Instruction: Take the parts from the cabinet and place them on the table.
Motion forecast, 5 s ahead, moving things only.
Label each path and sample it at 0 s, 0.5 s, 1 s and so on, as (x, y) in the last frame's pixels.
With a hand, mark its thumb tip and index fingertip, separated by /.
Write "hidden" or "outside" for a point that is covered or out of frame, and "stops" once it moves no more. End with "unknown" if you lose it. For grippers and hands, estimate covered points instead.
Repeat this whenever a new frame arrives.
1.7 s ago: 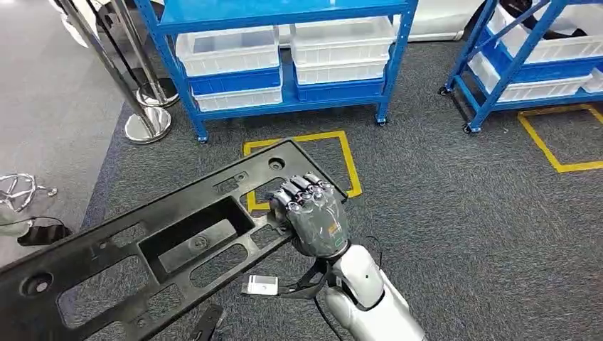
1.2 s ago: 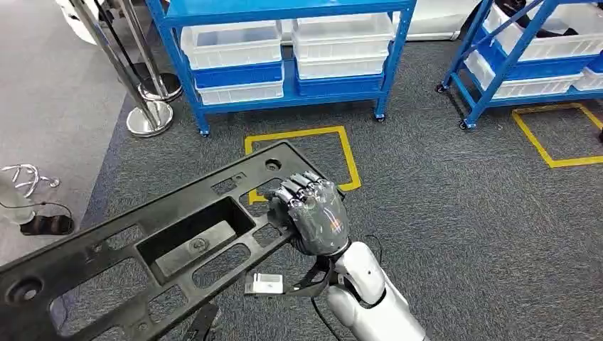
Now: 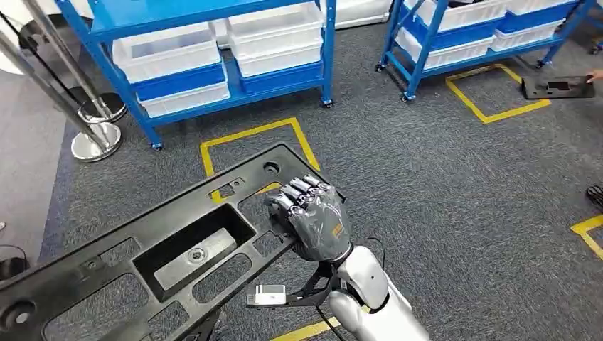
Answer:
right robot hand: (269, 202)/(275, 198) (269, 198)/(277, 195) (273, 201)/(280, 197) (276, 203)/(284, 199) (280, 203)/(288, 199) (281, 203)/(289, 199) (281, 202)/(289, 198) (281, 202)/(290, 198) (282, 200)/(290, 197) stops

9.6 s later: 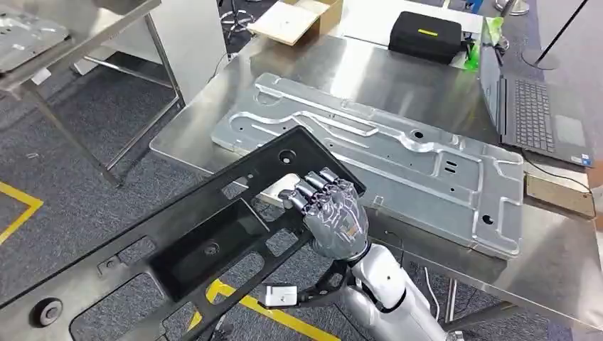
black plastic license plate bracket: (189, 247) (189, 244) (188, 243) (188, 243) (188, 243) (189, 242) (190, 241) (192, 240) (285, 158) (318, 160) (327, 171)
right robot hand: (284, 195)/(290, 193) (285, 193)/(291, 192) (284, 192)/(290, 190) (284, 191)/(291, 190) (284, 190)/(291, 189) (285, 190)/(291, 189) (285, 189)/(292, 188) (285, 189)/(290, 187) (352, 138)/(349, 131) (363, 138)/(367, 123) (366, 150)/(370, 108)

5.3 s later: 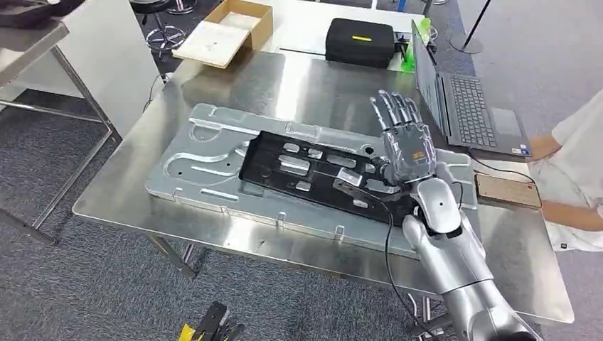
black plastic license plate bracket: (332, 177) (327, 178) (331, 180) (350, 191) (391, 203) (436, 223) (476, 245) (509, 267) (532, 287) (556, 320) (594, 334)
right robot hand: (367, 158)/(372, 99) (351, 173)/(360, 103) (287, 208)/(284, 126) (259, 240)/(256, 150) (256, 243)/(252, 148) (253, 242)/(249, 147) (251, 241)/(246, 146) (250, 240)/(245, 145) (251, 238)/(245, 143) stops

